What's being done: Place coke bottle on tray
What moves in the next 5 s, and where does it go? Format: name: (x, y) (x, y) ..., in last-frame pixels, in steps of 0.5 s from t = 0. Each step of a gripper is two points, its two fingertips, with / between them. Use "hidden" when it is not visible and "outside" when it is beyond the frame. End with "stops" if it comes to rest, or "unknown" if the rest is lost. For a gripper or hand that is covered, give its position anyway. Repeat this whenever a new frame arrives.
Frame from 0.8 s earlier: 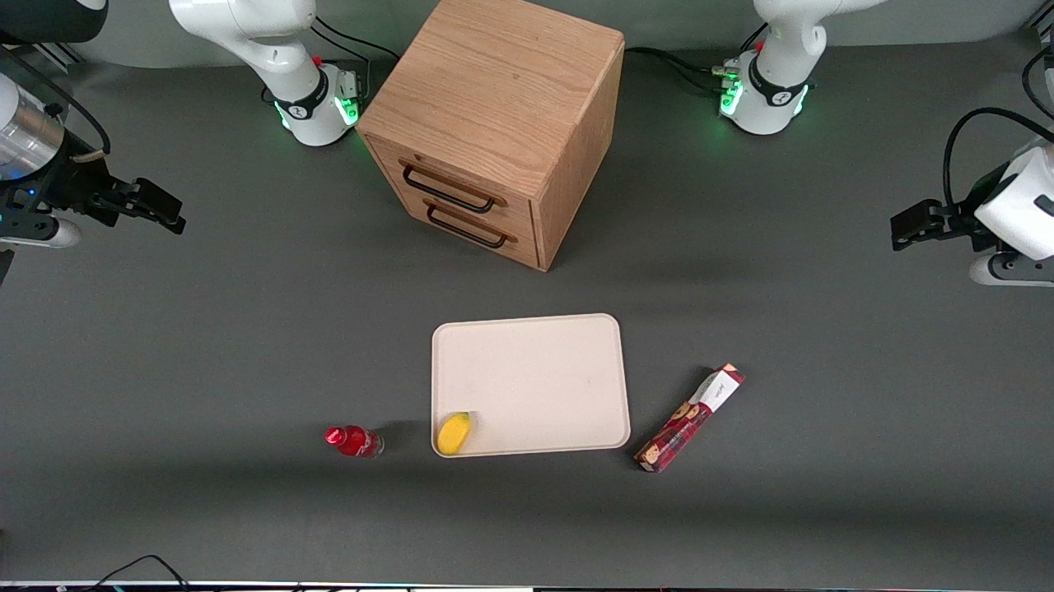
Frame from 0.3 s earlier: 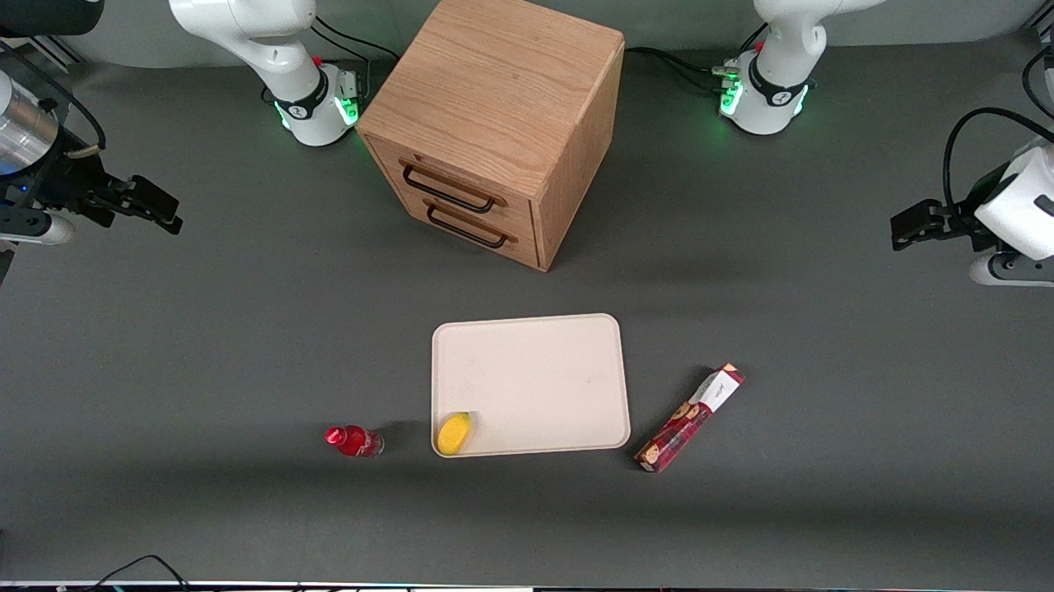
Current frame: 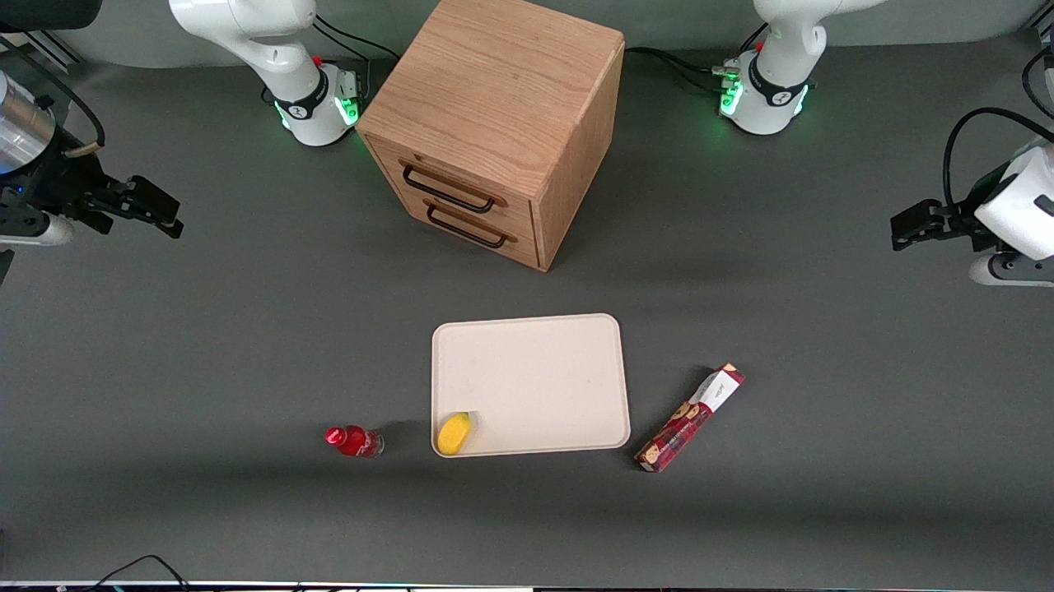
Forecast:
red coke bottle: (354, 441) (354, 441) (354, 441) (354, 441) (354, 441) (357, 435) (361, 363) (418, 345) (456, 347) stops
gripper: (115, 231)/(179, 235) (198, 337)/(259, 336) (298, 418)/(350, 423) (310, 439)/(359, 443) (327, 445)/(350, 447) (333, 441)/(350, 443) (308, 367)/(329, 368) (399, 328)/(417, 334) (443, 353)/(458, 360) (437, 352)/(460, 362) (348, 315)/(407, 331)

